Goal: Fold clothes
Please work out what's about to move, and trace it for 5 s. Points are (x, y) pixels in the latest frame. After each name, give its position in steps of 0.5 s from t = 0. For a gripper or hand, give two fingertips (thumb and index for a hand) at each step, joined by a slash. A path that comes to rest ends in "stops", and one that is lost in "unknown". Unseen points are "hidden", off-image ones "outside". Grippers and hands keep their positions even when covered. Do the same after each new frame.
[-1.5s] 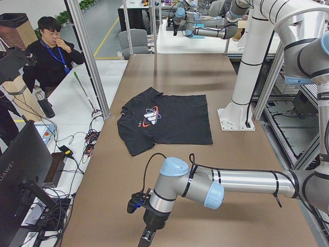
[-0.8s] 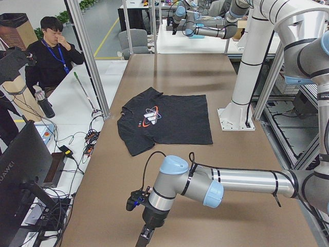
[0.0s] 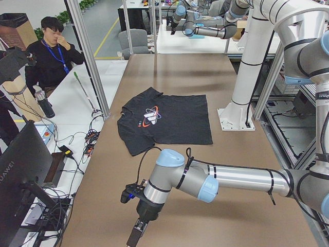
left gripper: (127, 246)/(131, 245) (122, 223)/(123, 221) (117, 200)/(116, 197) (111, 176)/(109, 173) (116, 165)/(114, 162) (120, 159)/(119, 157) (124, 158)/(123, 156) (128, 157)/(127, 155) (130, 155)/(129, 153) (132, 147)/(132, 145) (138, 133)/(138, 132)
right gripper: (171, 35)/(173, 34) (166, 43)/(168, 42) (161, 51)/(162, 50) (156, 59)/(157, 58) (152, 73)/(154, 71) (150, 80)/(152, 79) stops

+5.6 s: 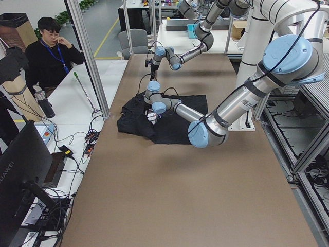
left gripper: (145, 116)/(145, 115) (145, 114)/(145, 112) (144, 112)/(144, 110) (143, 111)/(143, 108) (143, 111)/(143, 108) (142, 111)/(142, 108) (140, 112)/(140, 109) (139, 115)/(139, 113) (137, 118)/(137, 116) (143, 118)/(143, 115) (155, 121)/(155, 118)
right gripper: (151, 81)/(152, 80) (151, 83)/(152, 82) (151, 85)/(152, 84) (151, 87)/(152, 86) (151, 88)/(152, 87) (150, 87)/(151, 87) (150, 88)/(150, 88) (149, 94)/(150, 93) (149, 99)/(150, 98) (153, 99)/(154, 98) (162, 95)/(163, 94)

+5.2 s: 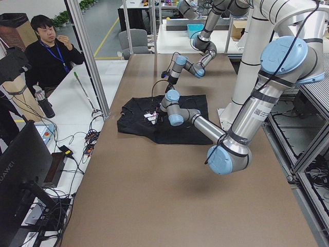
left gripper: (161, 122)/(161, 120) (184, 130)/(184, 127) (206, 138)/(205, 135) (212, 146)/(211, 144) (213, 145)/(212, 143) (213, 144)/(213, 142) (213, 143)/(213, 141) (213, 141)/(212, 140) (211, 138)/(211, 137) (208, 132)/(208, 131) (204, 124)/(204, 123)
right gripper: (166, 93)/(167, 92) (180, 93)/(181, 92) (193, 94)/(194, 93) (194, 93)/(196, 92) (194, 93)/(196, 92) (195, 93)/(197, 92) (198, 94)/(200, 93) (202, 94)/(203, 94) (204, 93)/(205, 93) (204, 89)/(205, 88) (204, 83)/(205, 83)
human hand: (58, 39)/(57, 37) (57, 39)/(56, 37) (56, 40)/(55, 36) (56, 40)/(54, 36) (56, 40)/(54, 36) (56, 40)/(54, 36) (55, 39)/(52, 36) (54, 39)/(50, 35) (53, 39)/(50, 35) (54, 41)/(51, 38) (54, 42)/(52, 40)

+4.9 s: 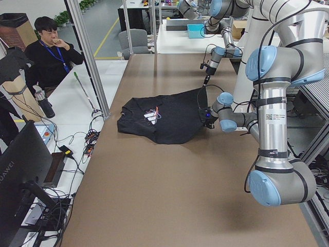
black T-shirt: (164, 116) (161, 114) (169, 112) (189, 112) (187, 114) (185, 116) (182, 118) (180, 120) stops
left gripper: (205, 127)/(205, 126) (201, 116)/(201, 115) (205, 107)/(205, 106) (212, 104)/(212, 103) (195, 108)/(195, 107) (179, 112)/(179, 111) (165, 116)/(165, 115) (157, 120)/(159, 119) (152, 125)/(155, 123) (163, 135)/(165, 134) (174, 149)/(177, 149)
right gripper: (204, 85)/(205, 85) (202, 76)/(203, 76) (208, 68)/(209, 68) (217, 65)/(218, 65) (205, 71)/(206, 71) (193, 76)/(194, 76) (183, 81)/(184, 81) (179, 83)/(180, 83) (175, 85)/(176, 84) stops

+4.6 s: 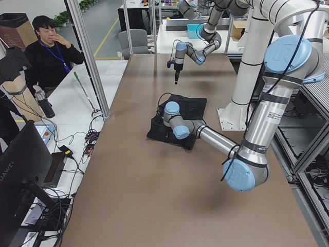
black T-shirt: (178, 121) (178, 121) (178, 121) (178, 121) (177, 121) (175, 121) (171, 118) (164, 117) (158, 117) (155, 117) (155, 117)
left gripper: (166, 137)/(168, 137) (175, 149)/(178, 150) (179, 151)/(182, 151) (182, 152)/(185, 152) (179, 149)/(181, 149) (177, 146)/(178, 146) (159, 137)/(160, 137) (138, 127)/(139, 126) (126, 120)/(127, 118) (120, 118)/(121, 115) (121, 121)/(121, 118)
right gripper: (175, 84)/(177, 83) (175, 84)/(177, 83) (175, 85)/(177, 84) (175, 85)/(176, 84) (175, 85)/(176, 84) (175, 85)/(176, 84) (175, 86)/(177, 85) (174, 87)/(176, 86) (173, 89)/(175, 88) (170, 92)/(171, 91) (168, 97)/(170, 97)
human hand: (54, 40)/(49, 37) (54, 39)/(49, 36) (55, 39)/(50, 36) (55, 39)/(51, 35) (55, 39)/(51, 35) (55, 39)/(51, 35) (55, 39)/(51, 35) (55, 39)/(52, 35) (56, 39)/(54, 36) (58, 39)/(56, 36) (54, 42)/(53, 41)

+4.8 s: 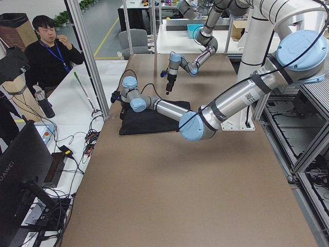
black T-shirt: (155, 117) (155, 117) (155, 117) (155, 117) (157, 116) (161, 115) stops
left gripper: (121, 120)/(121, 117) (122, 122)/(122, 119) (122, 123)/(122, 121) (122, 123)/(122, 122) (124, 123)/(124, 121) (127, 122)/(127, 120) (146, 123)/(146, 121) (171, 125)/(170, 123) (189, 128)/(188, 125) (197, 131)/(196, 128) (201, 132)/(200, 130)
right gripper: (167, 95)/(169, 94) (170, 100)/(173, 100) (173, 103)/(175, 103) (175, 104)/(176, 104) (179, 103)/(180, 102) (184, 100)/(185, 100) (185, 99)/(186, 99) stops
human hand: (58, 40)/(57, 37) (50, 45)/(48, 45) (44, 46)/(40, 48) (38, 45)/(35, 46) (40, 44)/(36, 45) (44, 44)/(41, 45) (44, 44)/(40, 46) (42, 44)/(38, 46) (40, 44)/(36, 47) stops

